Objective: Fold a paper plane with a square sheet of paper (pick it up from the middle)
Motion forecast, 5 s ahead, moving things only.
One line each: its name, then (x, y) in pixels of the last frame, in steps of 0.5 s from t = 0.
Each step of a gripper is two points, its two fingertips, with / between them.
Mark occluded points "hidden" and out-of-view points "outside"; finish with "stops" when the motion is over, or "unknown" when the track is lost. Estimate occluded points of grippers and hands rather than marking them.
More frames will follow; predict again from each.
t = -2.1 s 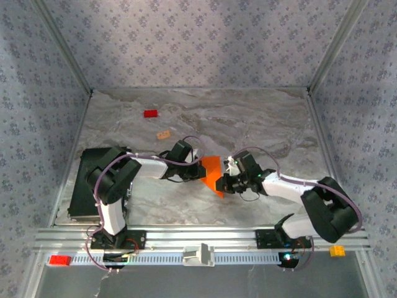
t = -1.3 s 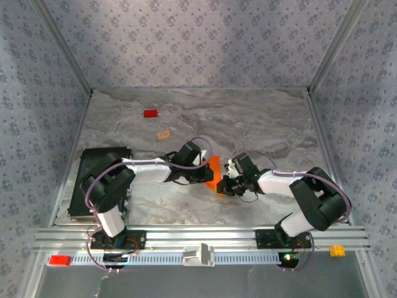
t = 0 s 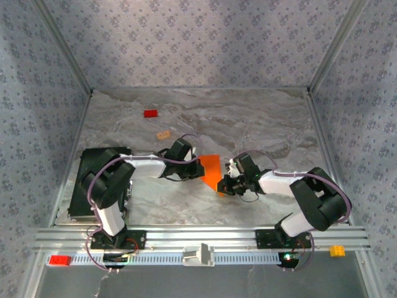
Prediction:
robot's left gripper: (204, 175)/(204, 175) (205, 177)/(205, 177) (205, 177)/(205, 177) (202, 175)/(206, 174) (198, 174)/(202, 172) (196, 173)/(202, 170) (196, 173)/(203, 170) (200, 173)/(206, 169) (202, 172)/(206, 169) stops
robot's right gripper: (217, 190)/(217, 190) (221, 194)/(221, 194) (227, 196)/(228, 196) (220, 181)/(225, 183) (219, 178)/(221, 178) (220, 176)/(221, 177) (222, 176)/(223, 176) (222, 177)/(223, 177) (223, 176)/(224, 177) (222, 172)/(229, 174) (214, 184)/(221, 180)

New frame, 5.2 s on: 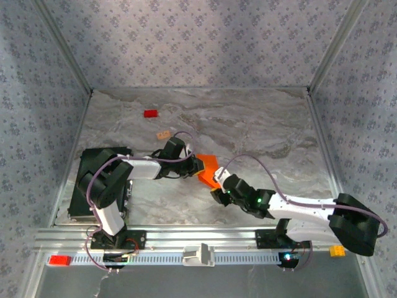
robot's right gripper: (213, 189)/(220, 184) (215, 186)/(222, 180) (217, 183)/(220, 180) (218, 183)/(220, 181) (218, 183)/(222, 180) (219, 182)/(222, 180) (220, 181)/(221, 181) (218, 182)/(220, 180) (217, 181)/(217, 181) (215, 182)/(215, 182) (214, 181)/(214, 181)

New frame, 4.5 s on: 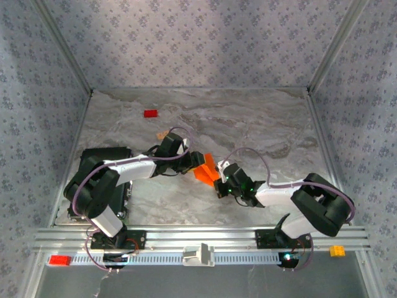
robot's left gripper: (196, 167)/(204, 162) (198, 166)/(203, 163) (201, 166)/(204, 164) (206, 164)/(208, 163) stops

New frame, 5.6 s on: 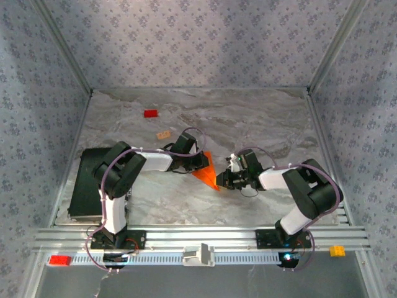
robot's right gripper: (215, 184)/(216, 184) (217, 186)/(217, 186) (218, 188)/(219, 188) (220, 189)/(221, 189) (221, 189)/(221, 189) (221, 190)/(221, 190) (221, 190)/(222, 190) (223, 191)/(224, 192) (217, 181)/(217, 181) (207, 181)/(207, 181) (208, 180)/(208, 180)

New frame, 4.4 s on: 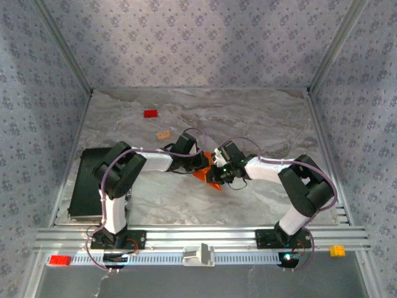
robot's right gripper: (206, 181)/(206, 181) (208, 181)/(208, 181) (210, 181)/(211, 181) (213, 182)/(214, 182) (209, 183)/(209, 183) (214, 184)/(214, 184) (217, 187)/(217, 187) (223, 193)/(223, 193) (218, 182)/(218, 182) (208, 179)/(209, 179) (213, 181)/(213, 181)

